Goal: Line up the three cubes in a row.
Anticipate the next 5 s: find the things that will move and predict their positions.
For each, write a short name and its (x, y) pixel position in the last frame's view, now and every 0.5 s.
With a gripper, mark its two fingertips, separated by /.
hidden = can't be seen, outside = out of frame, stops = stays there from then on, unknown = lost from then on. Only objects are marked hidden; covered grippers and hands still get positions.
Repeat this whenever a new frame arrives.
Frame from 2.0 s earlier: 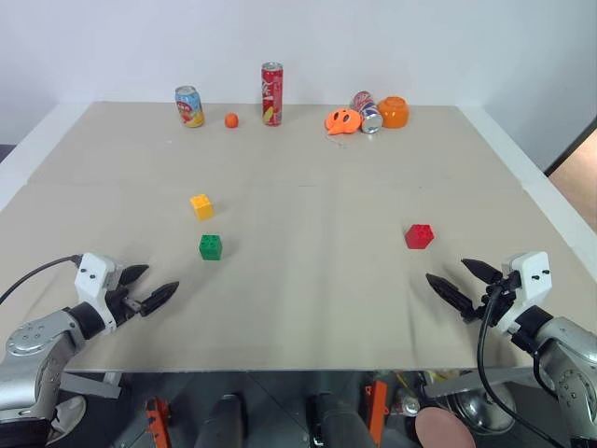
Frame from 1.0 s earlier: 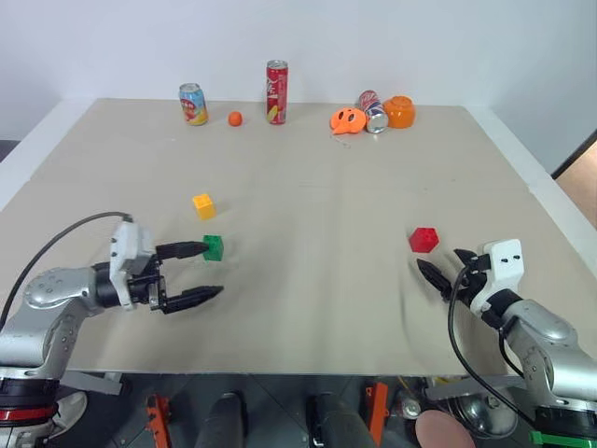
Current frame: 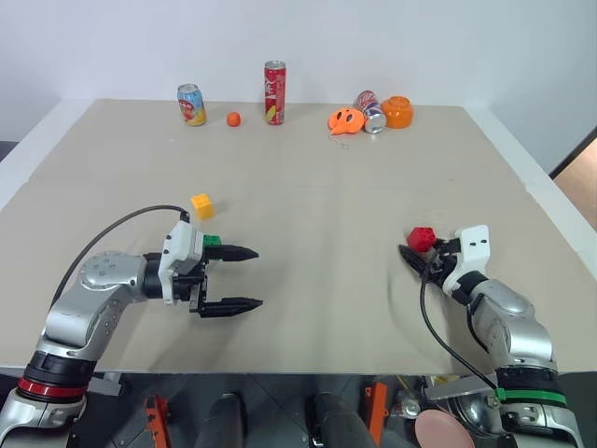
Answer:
red cube: (422, 239) (411, 240) (334, 259) (319, 271) (321, 269) stops
left gripper: (259, 255)/(263, 301) (254, 232)/(259, 277) (238, 245)/(235, 294) (196, 282)/(196, 333) (202, 274)/(201, 326) (198, 271)/(199, 320) (182, 271)/(190, 312) (165, 268)/(183, 298) (168, 266)/(194, 285) (195, 247)/(226, 259) (195, 246)/(223, 250)
right gripper: (434, 241)/(398, 245) (424, 243)/(397, 245) (340, 253)/(329, 273) (325, 259)/(317, 284) (327, 259)/(318, 282) (337, 250)/(329, 277) (359, 230)/(355, 265) (347, 209)/(335, 248) (314, 211)/(292, 246) (310, 217)/(286, 251) (311, 216)/(286, 251)

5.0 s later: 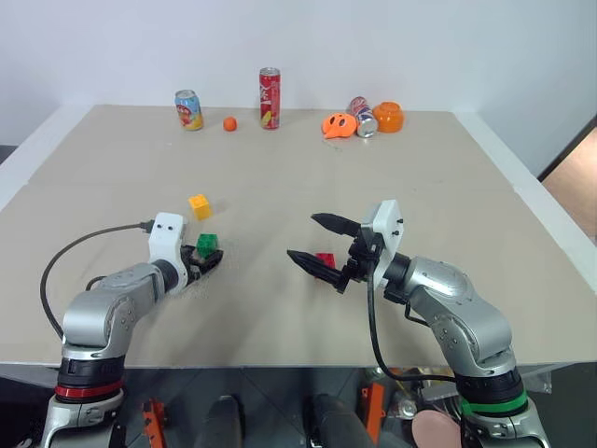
red cube: (325, 266) (327, 266) (328, 267) (328, 267) (332, 268) (332, 269) (331, 268) (328, 264) (313, 256) (315, 257) (317, 258)
green cube: (207, 245) (201, 233) (236, 240) (282, 268) (282, 265) (286, 265) (283, 266) (283, 264) (269, 258) stops
left gripper: (195, 246)/(223, 250) (189, 236)/(214, 240) (226, 237)/(245, 250) (275, 258)/(285, 282) (278, 255)/(286, 279) (281, 255)/(289, 278) (279, 255)/(283, 285) (277, 251)/(277, 292) (251, 242)/(252, 274) (227, 232)/(232, 260) (188, 211)/(211, 226)
right gripper: (311, 216)/(286, 251) (310, 213)/(285, 249) (334, 246)/(313, 290) (363, 284)/(343, 334) (405, 290)/(373, 326) (411, 283)/(379, 321) (407, 279)/(377, 316) (403, 273)/(374, 310) (394, 256)/(368, 296) (380, 241)/(358, 280) (363, 206)/(335, 239)

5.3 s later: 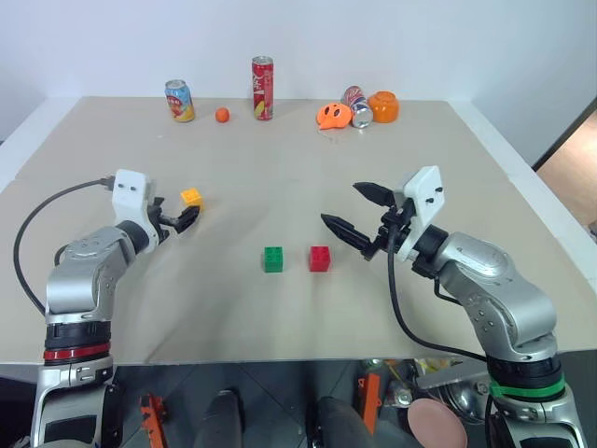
yellow cube: (192, 201) (193, 200) (195, 200) (197, 200) (210, 188) (223, 212) (234, 247) (229, 262) stops
left gripper: (164, 198)/(199, 206) (167, 198)/(205, 213) (180, 195)/(219, 210) (188, 198)/(215, 206) (199, 191)/(221, 194) (213, 211)/(230, 221) (227, 238)/(238, 259) (223, 252)/(232, 275) (222, 255)/(232, 277) (226, 252)/(237, 274) (223, 250)/(234, 272)
right gripper: (353, 185)/(321, 215) (343, 190)/(312, 219) (345, 193)/(313, 222) (348, 193)/(315, 223) (349, 193)/(317, 223) (368, 223)/(336, 255) (392, 260)/(360, 294) (399, 267)/(369, 304) (395, 262)/(366, 300) stops

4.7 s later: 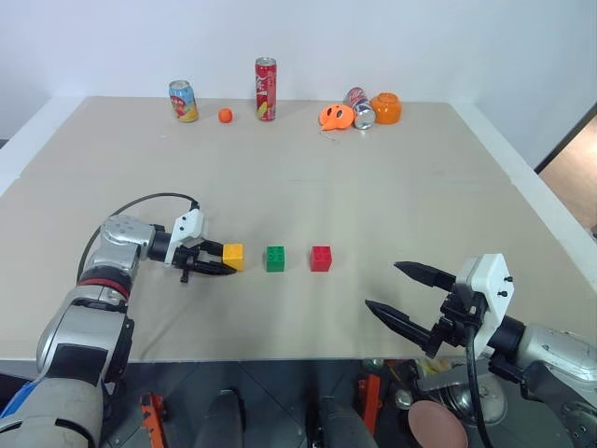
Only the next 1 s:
left gripper: (226, 250)/(237, 272) (221, 250)/(231, 272) (228, 243)/(228, 279)

